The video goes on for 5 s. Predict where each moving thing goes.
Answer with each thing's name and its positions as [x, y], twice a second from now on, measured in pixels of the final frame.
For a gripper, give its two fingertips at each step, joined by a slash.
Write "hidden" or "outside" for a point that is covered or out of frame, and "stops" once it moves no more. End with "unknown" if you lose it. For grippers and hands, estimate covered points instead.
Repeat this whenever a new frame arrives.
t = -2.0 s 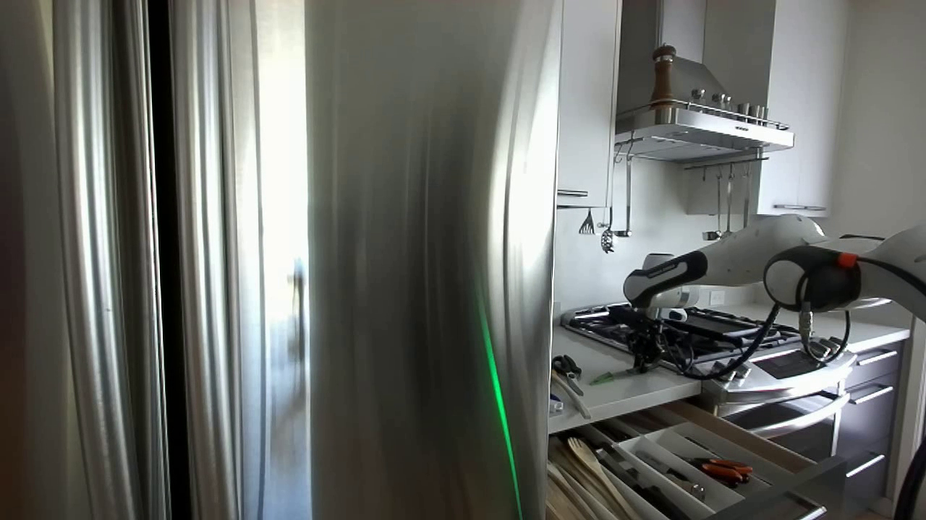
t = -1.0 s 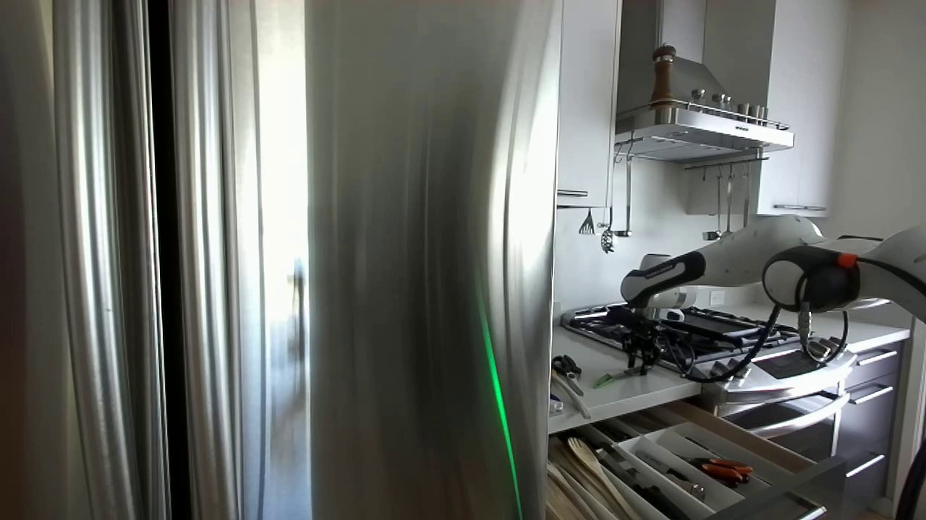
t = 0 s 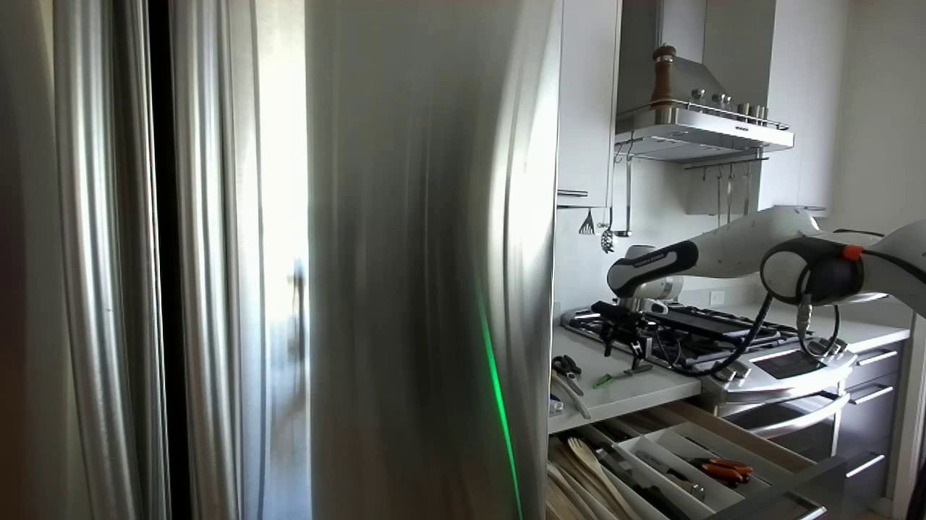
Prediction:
green knife: [622, 376] [622, 376] [622, 376] [622, 376] [622, 376] [622, 376] [627, 374] [630, 373] [634, 373] [639, 372] [642, 371]
gripper: [635, 369]/[609, 357] [620, 373]/[595, 361] [619, 377]/[595, 365] [622, 382]/[598, 370] [614, 382]/[605, 378] [615, 382]/[606, 377] [621, 380]/[613, 376] [626, 380]/[617, 376] [628, 380]/[619, 375] [636, 379]/[627, 374] [638, 378]/[629, 374]

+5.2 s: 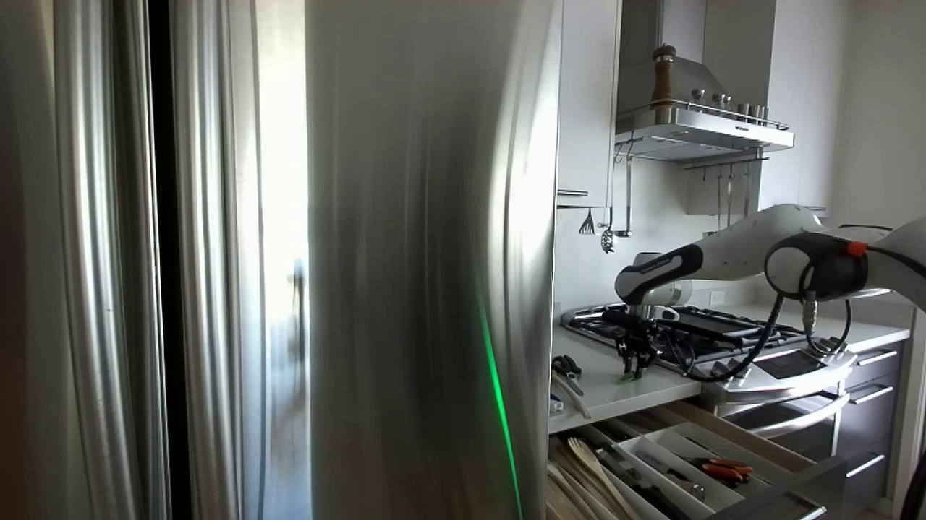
gripper: [639, 378]/[629, 374] [643, 375]/[634, 371] [645, 374]/[636, 370] [647, 371]/[637, 367] [647, 371]/[637, 367] [647, 370]/[637, 366] [645, 366]/[636, 362] [635, 365]/[627, 361] [626, 371]/[619, 367] [632, 359]/[612, 351] [641, 334]/[609, 326]

